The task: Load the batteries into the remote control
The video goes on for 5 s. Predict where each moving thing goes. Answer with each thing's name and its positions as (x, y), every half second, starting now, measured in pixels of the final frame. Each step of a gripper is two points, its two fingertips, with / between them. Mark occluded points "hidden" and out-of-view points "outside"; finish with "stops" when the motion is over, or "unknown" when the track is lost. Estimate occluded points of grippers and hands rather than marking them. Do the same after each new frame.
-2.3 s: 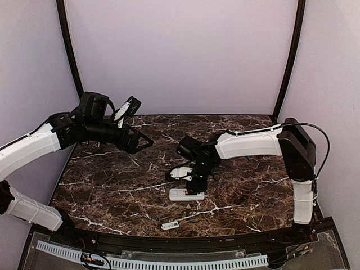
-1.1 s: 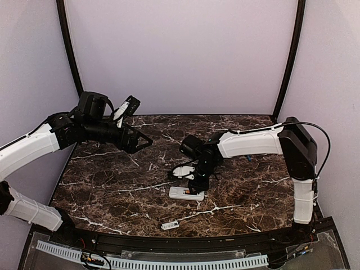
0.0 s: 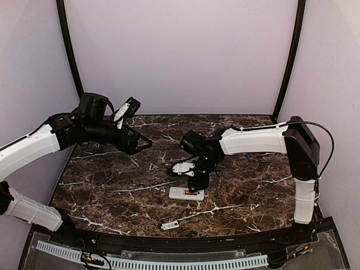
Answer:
blue battery: (248, 157) (248, 157) (248, 157) (248, 157) (246, 155) (231, 139) (183, 93) (169, 92) (168, 92) (167, 92) (159, 95)
robot's left gripper: (137, 134)/(151, 144) (137, 134)/(151, 144) (137, 134)/(151, 144) (135, 134)/(149, 143) (135, 134)/(149, 143) (135, 134)/(149, 143) (150, 109)/(159, 117) (169, 99)/(175, 105) (171, 96)/(174, 101) (172, 97)/(173, 98) (164, 99)/(165, 101)
robot's right gripper: (191, 191)/(192, 184) (221, 137)/(228, 134) (240, 149)/(249, 147) (244, 155)/(250, 154) (246, 156)/(246, 156) (233, 135)/(233, 135) (179, 83)/(180, 83) (167, 82)/(167, 82) (166, 83)/(167, 83) (165, 86)/(166, 85) (165, 88)/(175, 82)

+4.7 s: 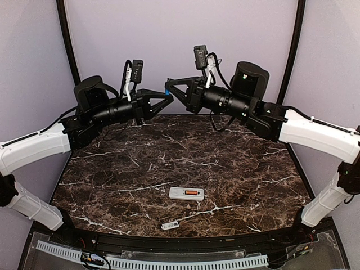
blue battery: (167, 92) (155, 96) (154, 113) (155, 120) (157, 124) (183, 154) (197, 174) (202, 183) (202, 185) (204, 185) (201, 189)
robot's left gripper: (172, 97)/(172, 98) (156, 103)/(158, 104) (153, 117)/(154, 119) (156, 123)/(157, 125) (156, 126)/(157, 128) (149, 132)/(156, 155) (145, 156)/(150, 174) (167, 176)/(171, 197) (176, 182)/(176, 202) (180, 188)/(180, 205) (174, 192)/(177, 207)
robot's right gripper: (166, 85)/(166, 85) (173, 72)/(183, 69) (158, 112)/(167, 112) (155, 117)/(162, 117) (158, 121)/(159, 122) (185, 148)/(186, 148) (203, 176)/(204, 176) (205, 181)/(206, 181) (205, 181)/(206, 181) (208, 182)/(209, 182) (205, 186)/(206, 186)

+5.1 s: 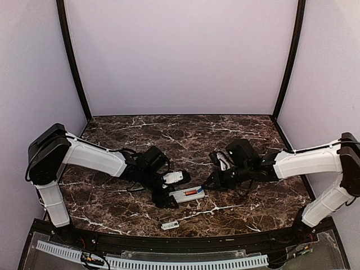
blue battery: (200, 190) (195, 191) (192, 192) (192, 193) (191, 193) (191, 194) (190, 194) (190, 194) (192, 194) (194, 195) (196, 195)
robot's left gripper: (174, 192)/(177, 207) (173, 193)/(178, 207) (173, 193)/(178, 207) (174, 193)/(178, 206) (174, 193)/(178, 206) (175, 194)/(179, 205) (176, 194)/(180, 204) (177, 195)/(180, 204) (178, 195)/(181, 204) (179, 196)/(183, 204) (181, 196)/(184, 205)
robot's right gripper: (203, 186)/(204, 187) (195, 189)/(196, 189) (193, 189)/(194, 189) (193, 190)/(194, 190) (195, 191)/(196, 191) (190, 190)/(190, 191) (190, 192)/(191, 192) (189, 192)/(190, 192) (191, 192)/(194, 193) (191, 191)/(198, 192) (196, 190)/(201, 190)

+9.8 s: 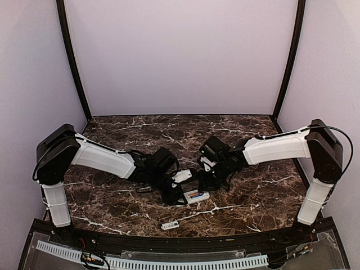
robot's left gripper: (182, 196)/(185, 204) (182, 196)/(186, 204) (182, 196)/(186, 204) (182, 196)/(186, 204) (183, 196)/(186, 204) (182, 196)/(185, 205) (183, 196)/(186, 203) (183, 195)/(186, 203) (171, 189)/(176, 200) (139, 152)/(152, 164) (120, 162)/(134, 172)
robot's right gripper: (199, 190)/(202, 190) (202, 191)/(205, 191) (201, 192)/(201, 192) (201, 194)/(201, 194) (201, 192)/(204, 192) (199, 190)/(199, 190) (200, 193)/(200, 193) (200, 188)/(200, 188) (195, 176)/(199, 176) (164, 223)/(166, 206) (167, 236)/(165, 219)

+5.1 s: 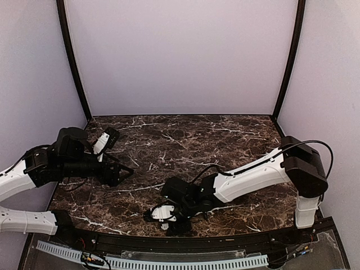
white battery cover: (170, 225) (169, 224) (168, 221) (169, 197) (171, 156) (170, 141) (169, 139) (167, 135) (162, 137) (161, 153) (163, 168)
robot's left gripper: (119, 162)/(133, 172) (118, 163)/(132, 173) (117, 164)/(130, 173) (117, 156)/(130, 165) (141, 147)/(151, 158) (162, 145)/(172, 154) (170, 142)/(176, 147) (173, 142)/(173, 143) (166, 141)/(166, 141) (164, 166)/(164, 166) (165, 177)/(165, 177)
robot's right gripper: (167, 236)/(165, 220) (166, 229)/(165, 222) (165, 228)/(165, 223) (162, 202)/(165, 198) (168, 144)/(173, 143) (168, 134)/(174, 134) (166, 133)/(172, 132) (165, 131)/(171, 131) (168, 132)/(183, 123) (165, 164)/(170, 146) (163, 168)/(164, 163)

